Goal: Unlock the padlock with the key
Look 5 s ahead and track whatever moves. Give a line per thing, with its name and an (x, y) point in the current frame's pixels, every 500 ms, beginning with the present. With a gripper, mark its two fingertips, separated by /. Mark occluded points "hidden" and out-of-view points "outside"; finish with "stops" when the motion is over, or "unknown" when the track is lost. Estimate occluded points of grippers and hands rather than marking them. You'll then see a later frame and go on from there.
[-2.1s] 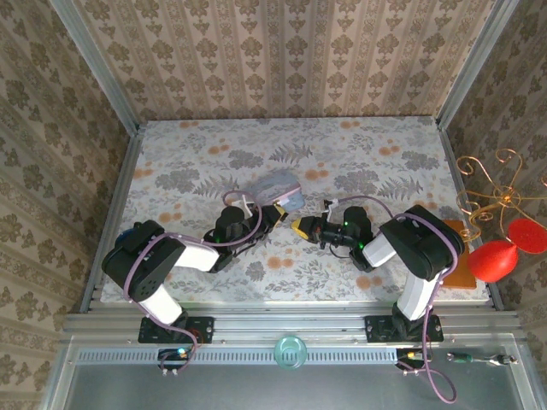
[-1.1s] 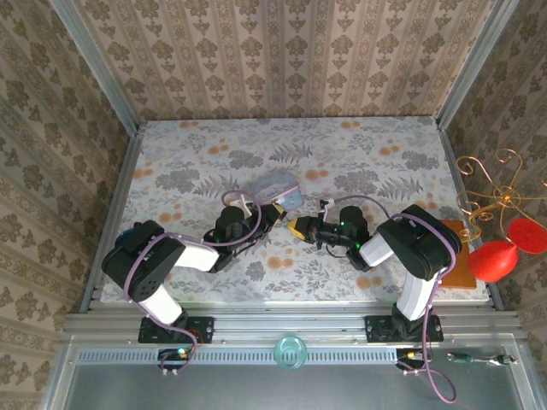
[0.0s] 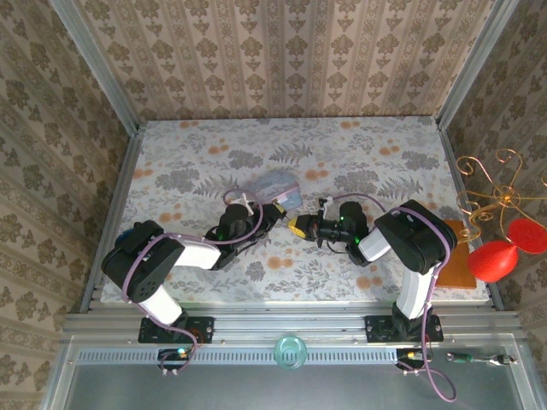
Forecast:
light blue tin box: (274, 193) (277, 193) (279, 192) (282, 195) (281, 196) (280, 197) (280, 197) (278, 201) (273, 206) (274, 209) (276, 209)
small padlock: (278, 208) (279, 207) (281, 206) (283, 208) (282, 209) (281, 210) (280, 211) (278, 215) (276, 223) stops
robot's left gripper: (282, 212)/(283, 210) (284, 212)/(286, 211) (285, 210)/(287, 208) (287, 213)/(288, 212) (286, 214)/(287, 213) (285, 217)/(287, 216) (284, 215)/(286, 213) (282, 221)/(283, 220) (279, 231)/(282, 228) stops
robot's right gripper: (289, 224)/(289, 225) (292, 223)/(292, 224) (290, 223)/(290, 223) (296, 221)/(296, 221) (296, 221)/(296, 222) (297, 220)/(297, 221) (294, 219)/(294, 219) (292, 227)/(292, 227) (289, 236)/(289, 237) (284, 244)/(285, 245) (285, 247)/(285, 248)

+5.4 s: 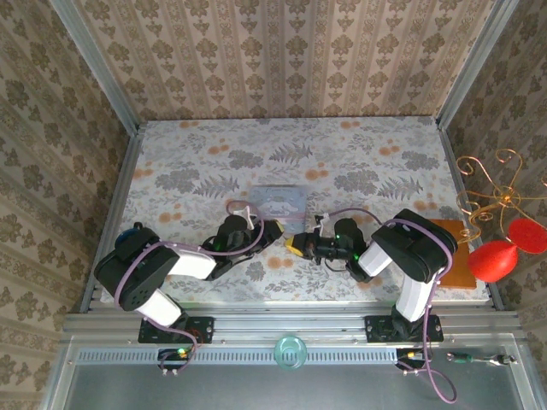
light blue tin box: (279, 209) (279, 206) (281, 200) stops
small padlock: (277, 225) (279, 220) (281, 215) stops
robot's left gripper: (281, 229)/(283, 228) (284, 224)/(286, 223) (287, 219)/(289, 217) (287, 222)/(289, 220) (287, 221)/(288, 220) (286, 221)/(288, 219) (286, 220)/(287, 218) stops
robot's right gripper: (287, 243)/(287, 243) (288, 238)/(288, 238) (292, 232)/(292, 232) (294, 231)/(294, 233) (293, 231)/(294, 232) (291, 232)/(291, 233) (292, 229)/(292, 231) (293, 226)/(294, 228) (292, 226)/(292, 228) stops

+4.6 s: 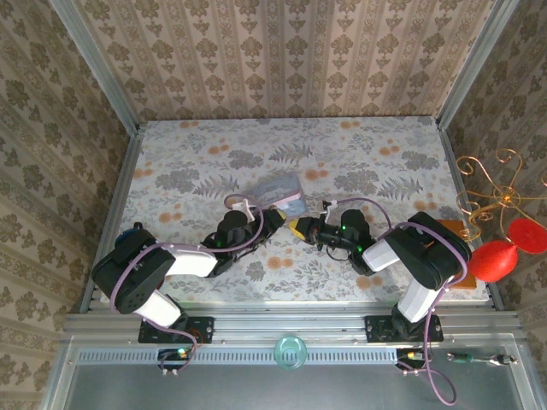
robot's left gripper: (284, 217)/(285, 215) (283, 218)/(286, 215) (285, 219)/(287, 216) (287, 219)/(289, 217) (287, 216)/(289, 214) (288, 215)/(289, 212) (289, 213)/(290, 211) (292, 212)/(294, 210) (297, 214)/(299, 212) (292, 214)/(294, 212) (279, 222)/(281, 220)
robot's right gripper: (290, 226)/(290, 226) (289, 230)/(289, 230) (289, 233)/(289, 233) (291, 234)/(292, 234) (291, 232)/(291, 232) (290, 230)/(291, 231) (291, 229)/(291, 230) (294, 227)/(294, 228) (302, 229)/(302, 229) (298, 230)/(298, 230) (284, 239)/(284, 240)

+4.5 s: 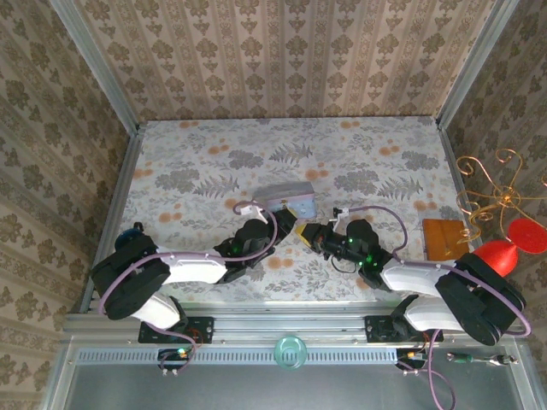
light blue tin box: (285, 202) (275, 207) (267, 211) (266, 212) (264, 213) (264, 213) (263, 213) (264, 212) (263, 212) (264, 213) (252, 219)
small padlock: (288, 211) (278, 218) (270, 225) (268, 227) (265, 228) (265, 227) (264, 227) (265, 226) (264, 227) (265, 229) (252, 232)
robot's left gripper: (292, 214)/(294, 212) (279, 222)/(281, 220) (275, 225)/(277, 223) (273, 229)/(275, 227) (270, 229)/(271, 227) (269, 229)/(270, 227) (268, 228)/(270, 226) (270, 229)/(271, 226) (269, 229)/(271, 227) (270, 231)/(271, 229) (262, 235)/(264, 232)
robot's right gripper: (298, 230)/(299, 230) (284, 239)/(285, 239) (282, 241)/(282, 242) (278, 239)/(282, 244) (282, 239)/(285, 243) (279, 239)/(281, 243) (278, 240)/(279, 242) (280, 239)/(281, 240) (277, 236)/(277, 237) (277, 235)/(278, 237) (281, 233)/(284, 237)

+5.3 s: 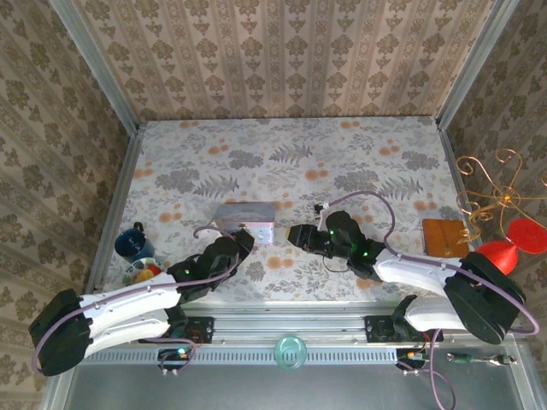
light blue tin box: (244, 223) (250, 220) (268, 215) (271, 216) (273, 215) (275, 215) (277, 214) (279, 213) (279, 212) (273, 211) (269, 211)
robot's left gripper: (248, 236)/(250, 234) (254, 238)/(257, 236) (272, 233)/(275, 231) (274, 235)/(277, 234) (276, 235)/(279, 233) (281, 236)/(283, 234) (283, 234)/(285, 232) (286, 232)/(288, 231) (286, 233)/(288, 231) (284, 234)/(287, 232) (270, 233)/(274, 232)
robot's right gripper: (287, 233)/(293, 235) (287, 246)/(293, 241) (285, 248)/(290, 241) (278, 251)/(282, 243) (276, 255)/(282, 245) (281, 250)/(285, 245) (283, 246)/(286, 244) (285, 246)/(286, 246) (284, 248)/(285, 248) (281, 250)/(287, 249) (297, 240)/(312, 235)

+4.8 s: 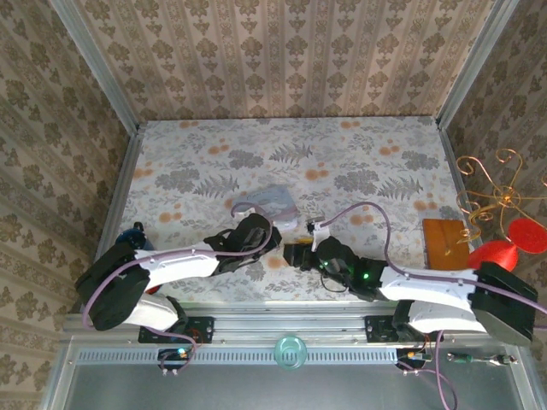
light blue tin box: (268, 211) (270, 210) (272, 209) (272, 209) (272, 209) (271, 210) (271, 210) (273, 210) (279, 208) (284, 204) (286, 203)
small padlock: hidden hidden hidden (276, 240) (276, 240) (276, 239) (275, 239) (278, 238) (286, 236) (297, 231) (301, 227)
small silver key: hidden hidden (277, 252) (277, 252) (277, 252) hidden hidden (278, 250) (285, 249) hidden (299, 238)
robot's left gripper: (275, 235)/(278, 233) (274, 227)/(278, 226) (275, 239)/(279, 238) (265, 237)/(279, 234) (226, 210)/(243, 206) (233, 217)/(249, 213) (233, 216)/(249, 212) (233, 215)/(248, 211) (241, 219)/(257, 215) (254, 223)/(270, 220) (259, 223)/(276, 220)
robot's right gripper: (285, 245)/(298, 242) (306, 236)/(324, 232) (307, 238)/(324, 236) (303, 244)/(318, 244) (284, 247)/(297, 249) (277, 248)/(289, 248) (275, 246)/(282, 245) (280, 244)/(282, 244) (287, 241)/(288, 241) (297, 233)/(298, 234) (304, 222)/(305, 223)

